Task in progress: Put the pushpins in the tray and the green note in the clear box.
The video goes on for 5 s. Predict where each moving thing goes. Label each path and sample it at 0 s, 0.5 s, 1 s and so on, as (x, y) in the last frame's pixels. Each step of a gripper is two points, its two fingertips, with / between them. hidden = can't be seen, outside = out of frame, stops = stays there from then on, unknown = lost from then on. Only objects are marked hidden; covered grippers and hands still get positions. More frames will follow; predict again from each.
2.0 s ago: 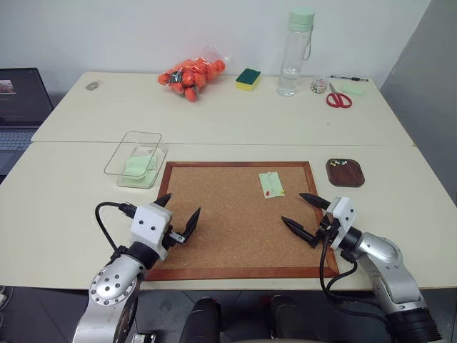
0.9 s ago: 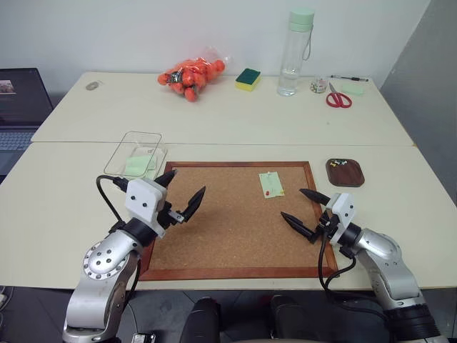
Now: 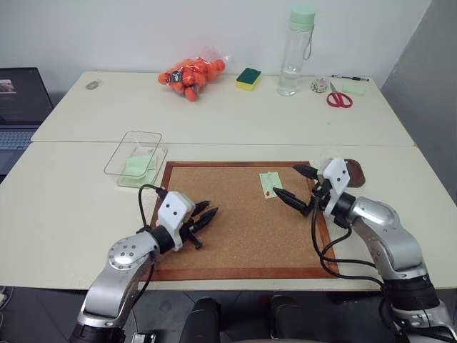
white pushpin: (269, 173) (269, 173) (270, 173) (271, 173) hidden hidden hidden hidden hidden hidden (347, 171)
left gripper: (211, 202)/(218, 207) (217, 209)/(219, 210) (219, 209)/(221, 211) (220, 210)/(222, 211) (221, 211)/(223, 213) (223, 213)/(225, 215) (224, 215)/(226, 216) (225, 216)/(227, 217) (225, 216)/(227, 218) stops
right gripper: (293, 166)/(273, 188) (286, 159)/(267, 175) (278, 165)/(263, 177) (275, 165)/(266, 172) (279, 156)/(273, 161) (283, 148)/(281, 151) (319, 152)/(317, 154) (341, 164)/(338, 166) (332, 168)/(319, 178) (299, 175)/(280, 194) (286, 182)/(274, 197)

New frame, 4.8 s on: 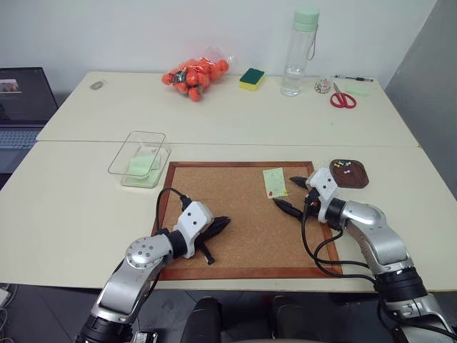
yellow pushpin: (284, 191) (284, 191) hidden hidden hidden hidden (343, 165) stops
right gripper: (289, 179)/(273, 199) (281, 188)/(275, 195) (281, 184)/(278, 188) (293, 169)/(292, 171) (327, 162)/(325, 164) (354, 160)/(339, 167) (314, 172)/(294, 187) (277, 183)/(262, 198) (271, 186)/(265, 193) (270, 186)/(267, 190) (272, 177)/(271, 179)

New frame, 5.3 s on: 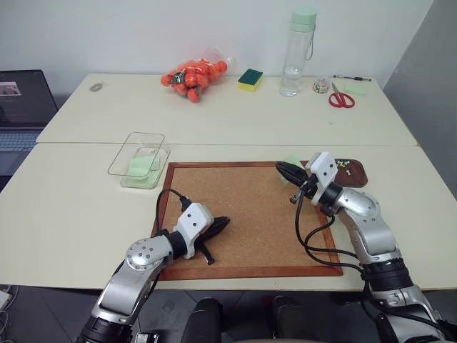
green paper note: (290, 170) (289, 170) (281, 157) (275, 157) (272, 156) (269, 154) (267, 154) (258, 160) (242, 166) (218, 161) (173, 160)
left gripper: (228, 217)/(230, 219) (224, 183)/(231, 189) (238, 164)/(261, 180) (256, 156)/(281, 168) (264, 158)/(279, 164) (269, 161)/(275, 161) (268, 161)/(271, 162) (258, 168)/(260, 169) (242, 174)/(244, 175) (215, 168)/(219, 169) (163, 160)/(171, 161)
right gripper: (277, 162)/(276, 164) (276, 159)/(275, 161) (271, 144)/(268, 146) (264, 141)/(262, 144) (263, 140)/(261, 143) (262, 138)/(260, 141) (275, 129)/(273, 132) (317, 137)/(314, 140) (351, 156)/(340, 162) (335, 145)/(314, 159) (283, 142)/(267, 166)

